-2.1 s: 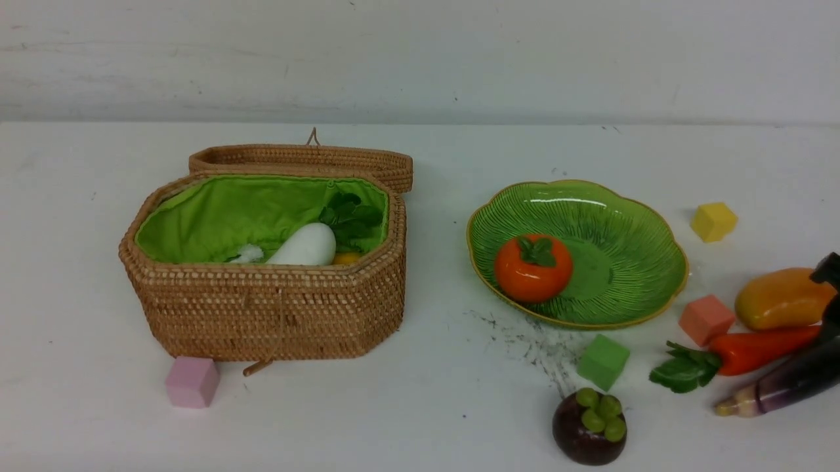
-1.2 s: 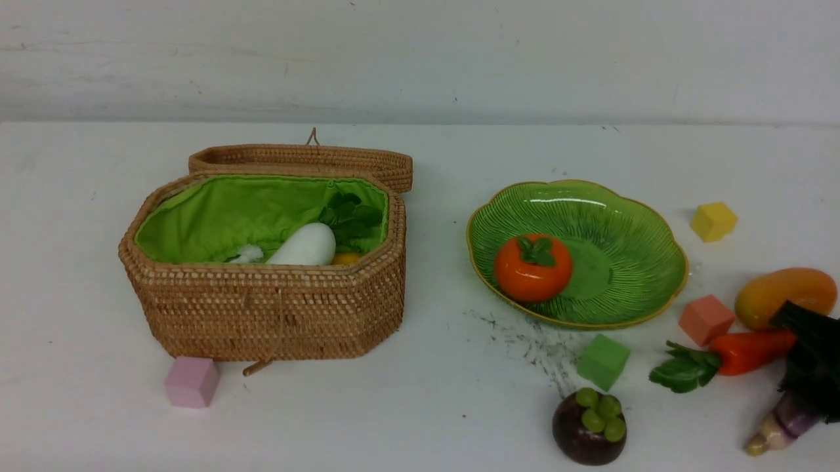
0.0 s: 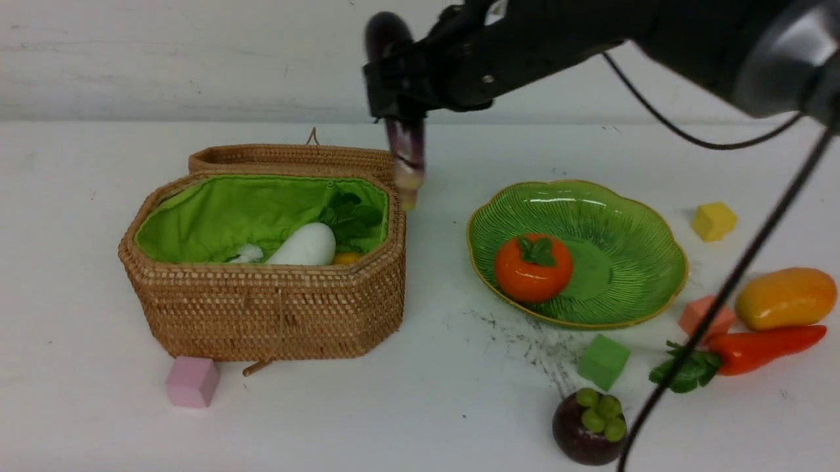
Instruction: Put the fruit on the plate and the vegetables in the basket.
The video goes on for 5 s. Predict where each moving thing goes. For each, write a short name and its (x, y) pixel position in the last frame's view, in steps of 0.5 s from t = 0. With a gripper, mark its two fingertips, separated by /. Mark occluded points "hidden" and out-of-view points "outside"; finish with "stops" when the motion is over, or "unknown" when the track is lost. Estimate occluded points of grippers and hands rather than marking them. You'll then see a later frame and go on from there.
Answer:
purple eggplant: (399, 101) (269, 187) (269, 226) hidden hidden hidden hidden hidden hidden hidden hidden
dark purple mangosteen: (589, 426) (589, 426) (589, 426) (589, 426) (587, 427) (578, 416) (567, 294) (604, 259) (609, 275) (610, 279) (602, 274)
robot's right gripper: (375, 102)/(415, 97) (257, 204)/(285, 175) (265, 208)/(312, 161) (621, 57)/(684, 39) (584, 393)/(646, 386) (552, 438)/(608, 432) (526, 312)/(580, 308) (587, 258)/(636, 266) (593, 249)/(649, 266) (722, 256)/(774, 297) (784, 333)/(828, 383)

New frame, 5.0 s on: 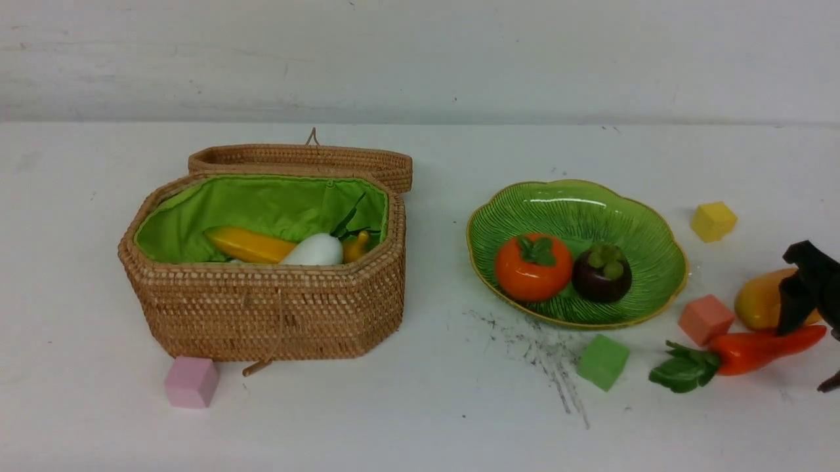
orange carrot with green leaves: (738, 355) (728, 357) (627, 201) (380, 119) (274, 176) (244, 237) stops
yellow-orange mango: (785, 299) (777, 294) (766, 268) (745, 244) (742, 244) (743, 246) (740, 244) (748, 241) (757, 220) (712, 166) (603, 176)
robot's right gripper: (784, 333)/(828, 383) (728, 335)/(770, 381) (720, 296)/(757, 321) (311, 71)/(348, 62) (244, 182)/(293, 152) (600, 37)/(675, 16) (786, 178)/(836, 219) (721, 225)/(758, 265) (715, 249)/(750, 281) (684, 169)/(727, 186) (554, 209)/(593, 216)

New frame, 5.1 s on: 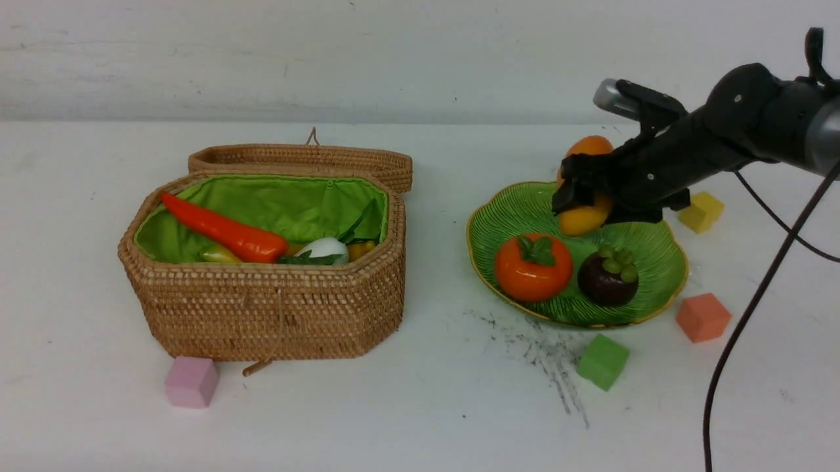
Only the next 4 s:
yellow-orange mango: (585, 185) (549, 218) (564, 215) stops
robot's right gripper: (555, 206)/(597, 217) (623, 175)/(668, 188) outside outside outside outside outside stops

